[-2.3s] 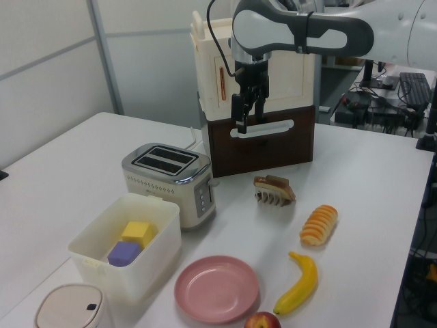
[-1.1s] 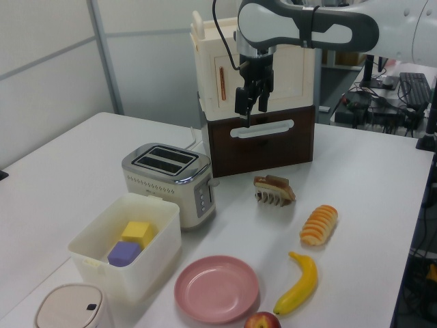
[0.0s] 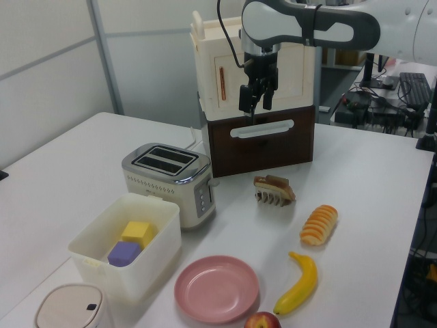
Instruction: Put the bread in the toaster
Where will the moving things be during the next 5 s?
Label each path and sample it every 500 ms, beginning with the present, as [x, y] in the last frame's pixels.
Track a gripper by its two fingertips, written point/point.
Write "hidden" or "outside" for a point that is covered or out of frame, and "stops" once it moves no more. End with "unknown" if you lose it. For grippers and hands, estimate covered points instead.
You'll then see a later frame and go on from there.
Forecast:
gripper: [267, 109]/[250, 123] [267, 109]/[250, 123] [267, 109]/[250, 123] [267, 109]/[250, 123] [267, 109]/[250, 123] [267, 109]/[251, 123] [270, 103]/[253, 117] [285, 109]/[269, 124] [291, 128]/[279, 146] [291, 148]/[281, 167] [283, 163]/[273, 182]

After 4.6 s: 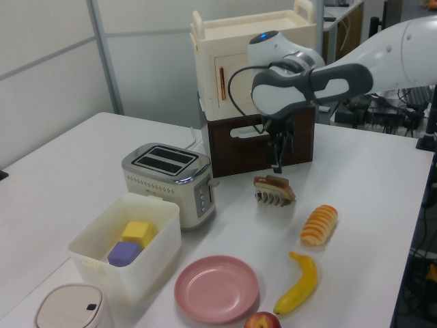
slice of bread: [274, 190] [274, 190] [274, 190] [273, 189] [272, 182] [272, 166] [259, 150] [229, 140] [190, 118] [180, 120] [173, 133]
gripper: [289, 153]/[279, 171] [281, 166]/[271, 186] [274, 180]/[270, 188] [272, 182]/[271, 184] [272, 173]/[271, 176] [275, 158]/[274, 160] [267, 138]/[265, 140] [234, 127]/[232, 128] [199, 108]/[196, 109] [188, 113]/[186, 114] [182, 128]/[180, 129]

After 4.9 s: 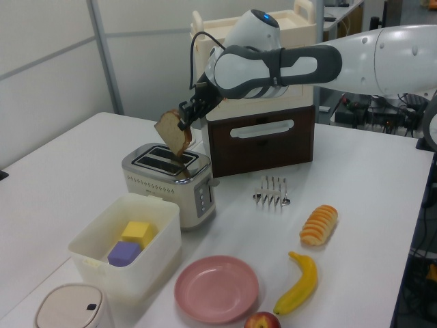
slice of bread: [173, 133] [171, 136] [170, 135] [170, 134] [169, 135] [169, 135] [176, 141] [174, 149] [168, 157] stops
gripper: [183, 127]/[181, 128] [181, 131]/[179, 132] [177, 133]/[175, 133] [177, 129]/[175, 129] [175, 128]/[173, 128] [176, 128]/[174, 128] [187, 133]/[185, 133] [190, 141]/[183, 142] [198, 130]/[177, 134] [208, 119]/[188, 123] [244, 120]/[228, 130]

